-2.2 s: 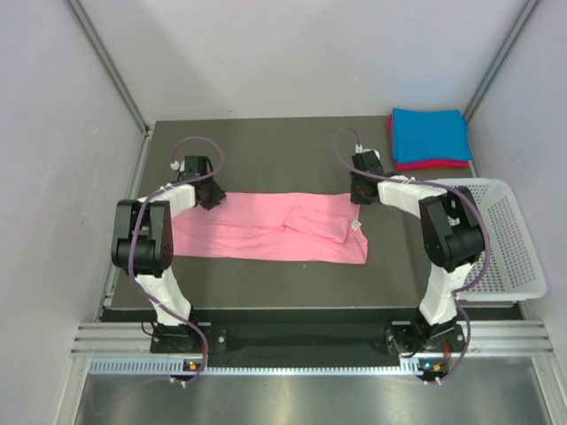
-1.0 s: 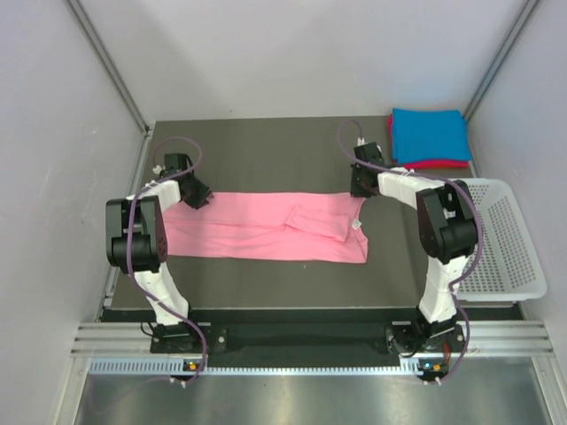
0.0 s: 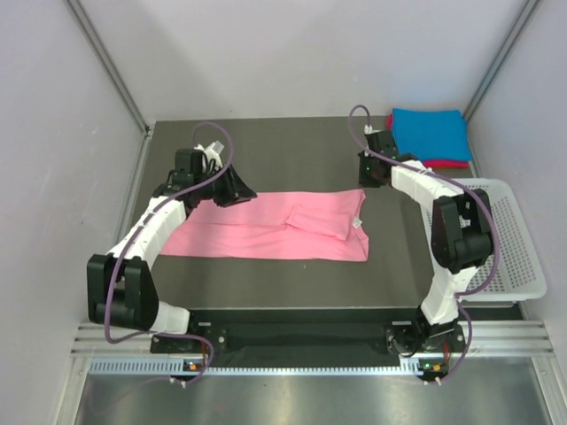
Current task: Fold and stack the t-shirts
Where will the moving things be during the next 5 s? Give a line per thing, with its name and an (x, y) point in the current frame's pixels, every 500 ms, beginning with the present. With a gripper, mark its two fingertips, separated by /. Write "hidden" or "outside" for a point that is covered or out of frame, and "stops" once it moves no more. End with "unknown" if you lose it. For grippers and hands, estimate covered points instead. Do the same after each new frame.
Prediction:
pink t-shirt: (268, 226) (268, 226) (268, 226) (268, 225) (271, 221) (276, 210) (281, 201) (284, 194) stops
robot's left gripper: (250, 198)/(256, 195) (251, 208)/(256, 205) (251, 207)/(256, 204) (252, 205)/(257, 202) (252, 204)/(257, 201) (236, 202)/(242, 198) (226, 204)/(232, 200) (220, 219)/(227, 214) (191, 242)/(197, 230) (199, 260)/(203, 250) (199, 266)/(203, 258)
robot's right gripper: (361, 184)/(363, 184) (362, 196)/(364, 196) (362, 195)/(367, 195) (363, 193)/(366, 193) (363, 186)/(363, 186) (358, 158)/(358, 158) (355, 130)/(355, 130) (355, 123)/(367, 127) (365, 112)/(389, 121) (358, 155)/(381, 169) (357, 161)/(380, 176)

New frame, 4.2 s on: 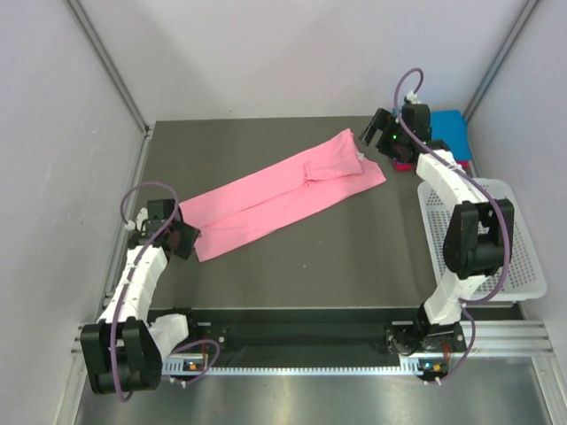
robot's left gripper: (194, 247)/(199, 236) (199, 267)/(204, 257) (200, 263)/(202, 258) (205, 263)/(205, 263) (208, 271)/(208, 271) (207, 271)/(207, 271) (212, 275)/(212, 274) (206, 257)/(211, 248) (214, 229)/(221, 223) (215, 218)/(219, 215) (212, 227)/(215, 224)
robot's right gripper: (360, 139)/(384, 151) (359, 160)/(382, 174) (355, 162)/(378, 177) (358, 166)/(380, 180) (368, 179)/(380, 188) (374, 179)/(380, 184) (379, 173)/(379, 173) (378, 156)/(378, 156) (371, 139)/(378, 143) (365, 146)/(378, 155) (303, 237)/(316, 246)

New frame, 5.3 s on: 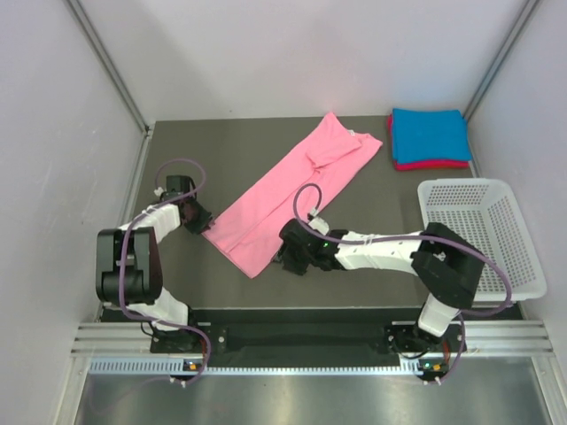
pink t-shirt: (292, 194) (292, 194) (292, 194) (292, 194) (292, 194) (293, 194) (296, 200) (304, 211) (312, 221) stops
robot's left gripper: (209, 227)/(213, 223) (200, 190)/(206, 185) (203, 205)/(209, 201) (203, 205)/(209, 201) (206, 205)/(212, 201) (207, 205)/(213, 201) (214, 214)/(225, 211) (239, 242)/(249, 241) (255, 278)/(266, 278) (254, 284)/(266, 284) (256, 291)/(265, 291)
robot's right gripper: (273, 259)/(283, 265) (256, 271)/(263, 276) (255, 271)/(261, 276) (251, 276)/(254, 278) (250, 276)/(252, 278) (253, 276)/(253, 276) (269, 285)/(269, 285) (299, 303)/(299, 303) (328, 320)/(328, 320) (333, 313)/(344, 314) (363, 206)/(376, 210)

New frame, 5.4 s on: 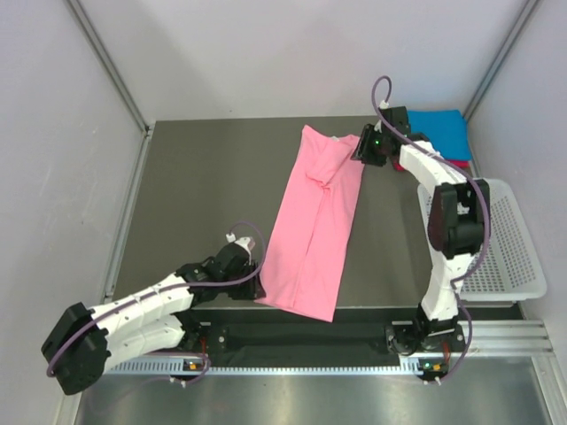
robot's left gripper: (257, 295)/(265, 295) (258, 278)/(267, 277) (258, 268)/(267, 268) (256, 268)/(266, 267) (264, 278)/(276, 277) (264, 271)/(277, 271) (261, 274)/(274, 273) (263, 287)/(272, 286) (269, 292)/(269, 292) (274, 306)/(274, 306) (275, 307)/(275, 307)
robot's right gripper: (353, 158)/(362, 161) (369, 152)/(377, 156) (364, 149)/(369, 152) (363, 141)/(363, 141) (364, 132)/(368, 135) (379, 118)/(392, 127) (343, 195)/(368, 204) (343, 240)/(362, 246) (343, 290)/(359, 294) (342, 302)/(358, 306) (346, 310)/(358, 314)

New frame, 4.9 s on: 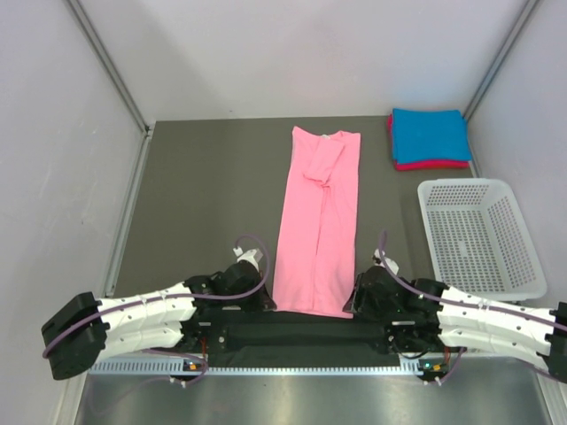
pink t-shirt: (318, 224) (318, 224) (319, 220) (320, 206) (321, 196) (322, 191) (322, 189) stops
robot's left gripper: (275, 307)/(275, 307) (275, 306)/(275, 306) (284, 294)/(284, 294) (286, 250)/(286, 250) (292, 207)/(292, 207) (295, 186)/(295, 186) (292, 188)/(292, 188) (294, 179)/(294, 179) (294, 175)/(294, 175) (288, 173)/(294, 171) (293, 181)/(297, 180)
robot's right gripper: (345, 308)/(358, 312) (349, 311)/(352, 312) (348, 300)/(348, 300) (353, 259)/(353, 259) (350, 221)/(350, 221) (354, 202)/(354, 202) (352, 201)/(352, 201) (354, 188)/(354, 188) (354, 186)/(354, 186) (352, 178)/(358, 180) (348, 188)/(351, 188)

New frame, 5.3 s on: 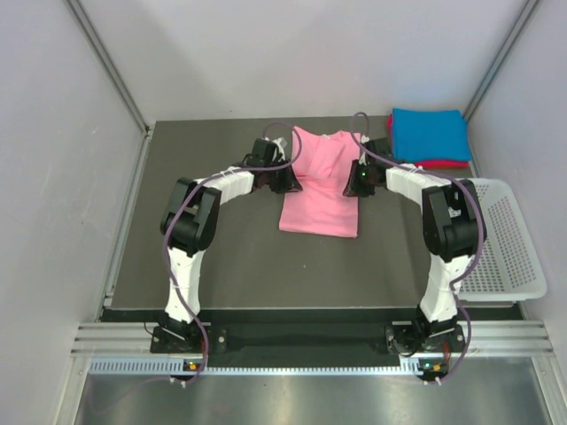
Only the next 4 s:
robot's left gripper: (298, 189)/(301, 188) (294, 177)/(297, 176) (284, 173)/(291, 172) (285, 214)/(290, 213) (278, 223)/(283, 222) (288, 222)/(292, 221) (278, 232)/(283, 230) (280, 232)/(286, 230) (283, 232)/(283, 232)
robot's right gripper: (344, 194)/(347, 194) (346, 182)/(349, 182) (352, 176)/(358, 177) (352, 219)/(356, 220) (357, 229)/(361, 230) (347, 230)/(351, 231) (353, 233)/(359, 233) (352, 235)/(361, 237) (353, 240)/(353, 240)

